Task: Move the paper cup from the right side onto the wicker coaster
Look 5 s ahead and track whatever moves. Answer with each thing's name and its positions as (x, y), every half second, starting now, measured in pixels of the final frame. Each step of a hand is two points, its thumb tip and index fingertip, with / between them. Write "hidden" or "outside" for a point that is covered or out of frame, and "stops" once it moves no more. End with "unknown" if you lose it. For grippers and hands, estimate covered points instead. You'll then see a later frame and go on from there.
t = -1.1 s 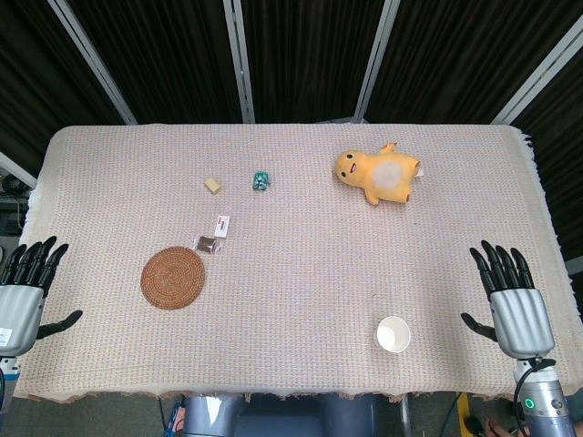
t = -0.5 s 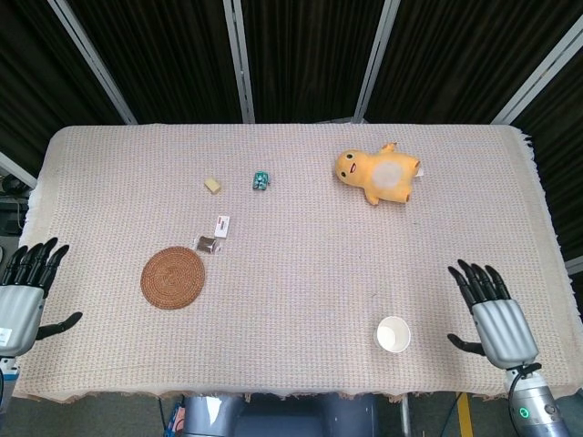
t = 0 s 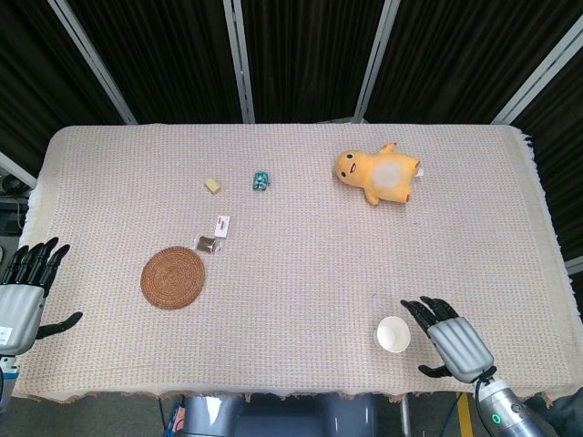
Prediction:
white paper cup: (393, 334) (393, 334) (376, 319) (338, 287) (297, 284) (300, 279) (302, 278) (302, 278) (302, 278) (299, 275) (260, 267)
left robot hand: (81, 314)/(69, 245) (80, 313)/(68, 245) (78, 309)/(64, 240) (78, 303)/(62, 236) (75, 300)/(59, 232) (97, 297)/(88, 231) (179, 298)/(192, 243) (256, 301)/(288, 263) (289, 294)/(321, 258) (292, 291)/(318, 259) (255, 280)/(276, 246)
right robot hand: (419, 368)/(402, 301) (400, 354)/(385, 310) (382, 334)/(370, 300) (343, 301)/(331, 267) (307, 298)/(289, 252) (351, 301)/(333, 241) (416, 302)/(410, 239) (443, 301)/(443, 237) (458, 292)/(464, 227) stops

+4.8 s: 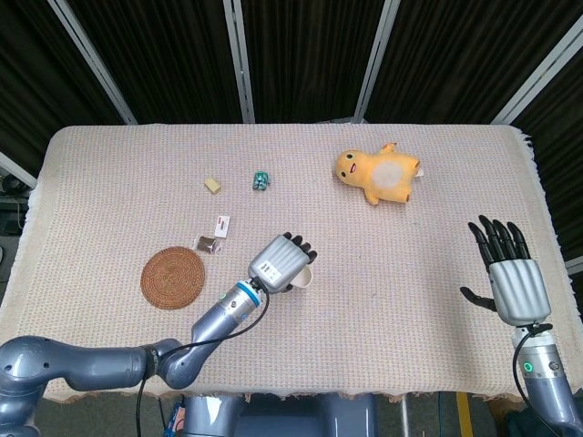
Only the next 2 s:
white paper cup: (297, 273) (205, 257) (159, 275) (168, 272) (172, 271)
left robot hand: (291, 287)/(316, 254) (201, 270)/(217, 234) (153, 289)/(165, 251) (154, 286)/(169, 241) (141, 281)/(153, 218)
right robot hand: (461, 289)/(469, 223) (454, 294)/(458, 229) (446, 298)/(449, 233) stops

